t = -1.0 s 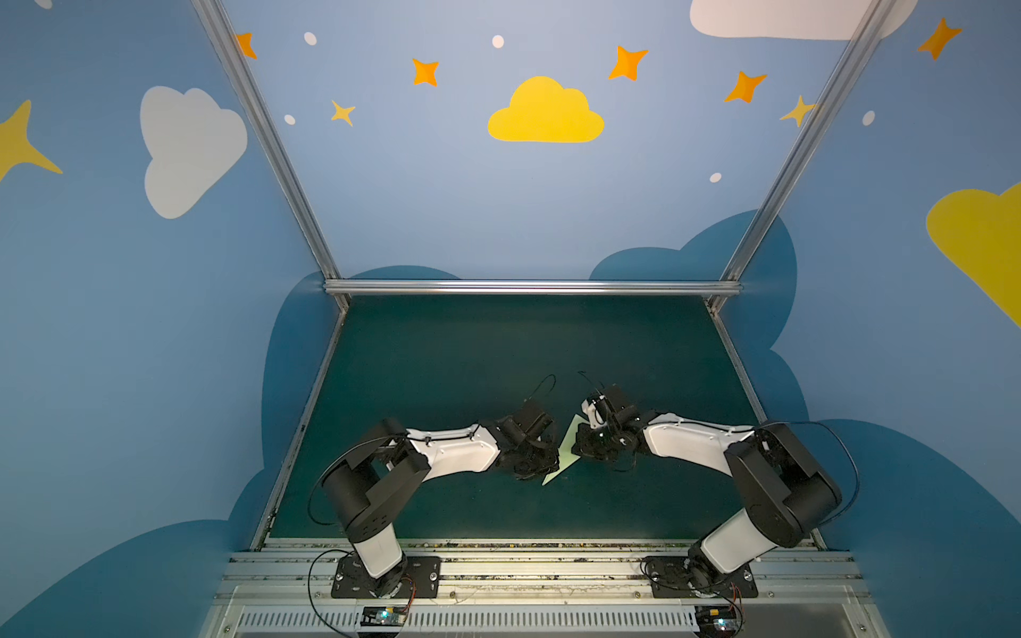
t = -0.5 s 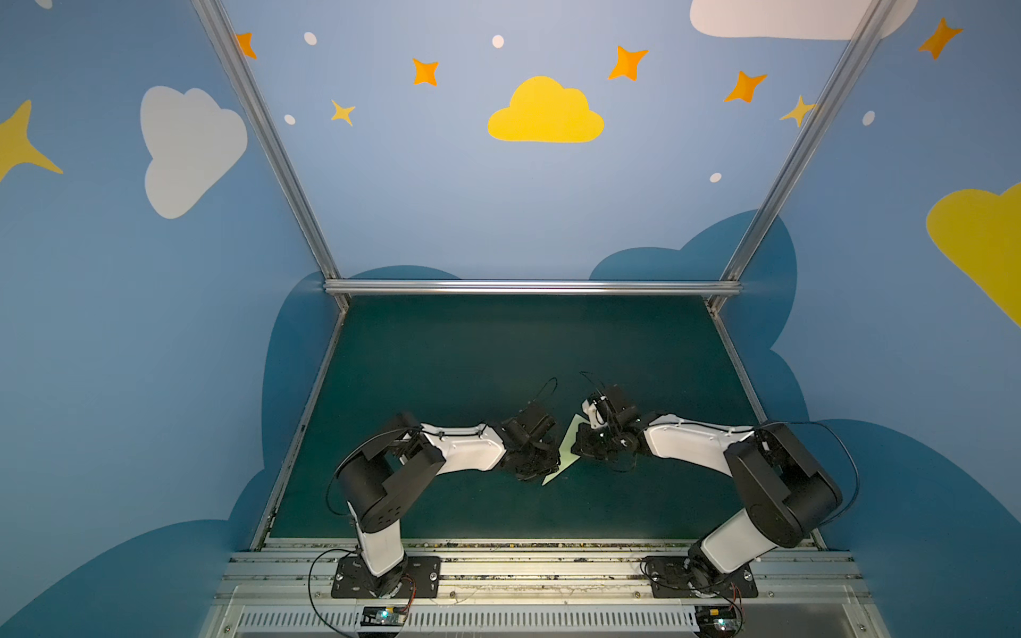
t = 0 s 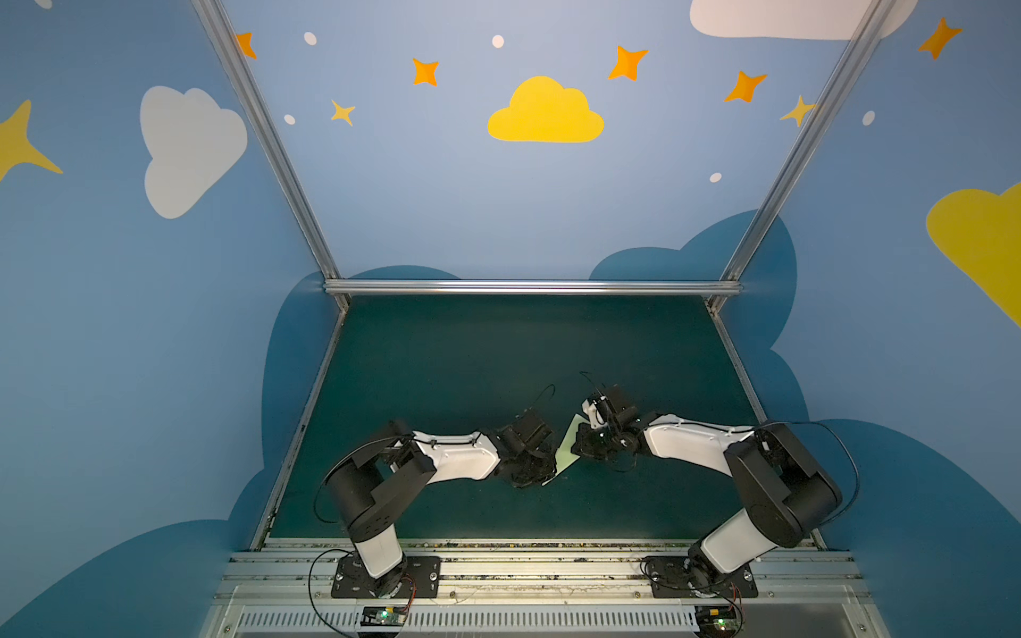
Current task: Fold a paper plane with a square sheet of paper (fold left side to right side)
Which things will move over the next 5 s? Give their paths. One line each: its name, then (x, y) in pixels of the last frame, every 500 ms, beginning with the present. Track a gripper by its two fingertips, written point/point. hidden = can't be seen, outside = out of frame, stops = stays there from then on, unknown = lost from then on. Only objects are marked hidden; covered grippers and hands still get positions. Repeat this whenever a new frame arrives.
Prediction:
light green folded paper: (576, 442) (576, 442) (576, 442) (576, 442) (576, 442) (577, 443) (587, 448) (597, 447) (544, 416) (521, 428) (503, 436)
left gripper: (550, 477)/(554, 472) (537, 488)/(540, 484) (526, 480)/(529, 475) (543, 429)/(547, 422) (570, 420)/(575, 414) (581, 432)/(585, 427) (584, 440)/(589, 437) (587, 439)/(592, 435) (546, 407)/(550, 405) (525, 422)/(530, 421) (509, 435)/(515, 435)
right gripper: (574, 453)/(573, 448) (576, 447)/(574, 442) (587, 433)/(585, 428) (617, 440)/(615, 436) (612, 456)/(611, 451) (608, 456)/(606, 451) (609, 456)/(608, 450) (611, 456)/(609, 450) (611, 451)/(609, 447) (606, 460)/(604, 455) (601, 467)/(599, 463)

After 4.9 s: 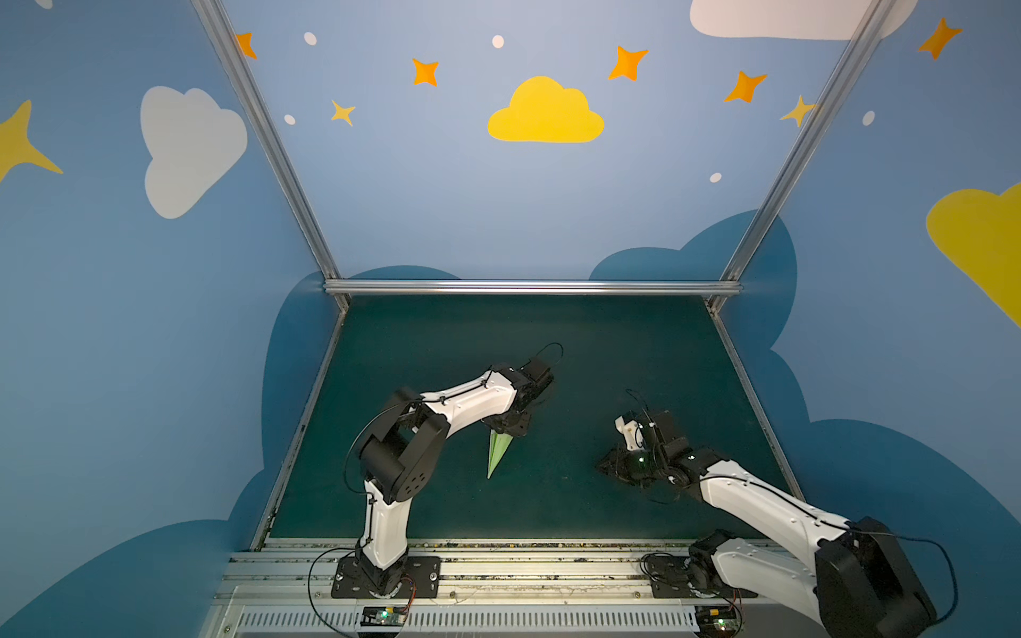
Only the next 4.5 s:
left gripper: (509, 434)/(514, 434) (509, 438)/(521, 440) (509, 437)/(525, 439) (517, 403)/(534, 406) (469, 406)/(483, 400) (407, 420)/(420, 412) (413, 417)/(421, 408) (426, 411)/(428, 399) stops
right gripper: (601, 467)/(600, 463) (599, 467)/(598, 462) (597, 463)/(595, 458) (604, 462)/(604, 452) (627, 449)/(628, 433) (659, 435)/(663, 421) (656, 426)/(658, 412) (652, 417)/(652, 404) (651, 409)/(651, 396) (651, 405)/(651, 392)

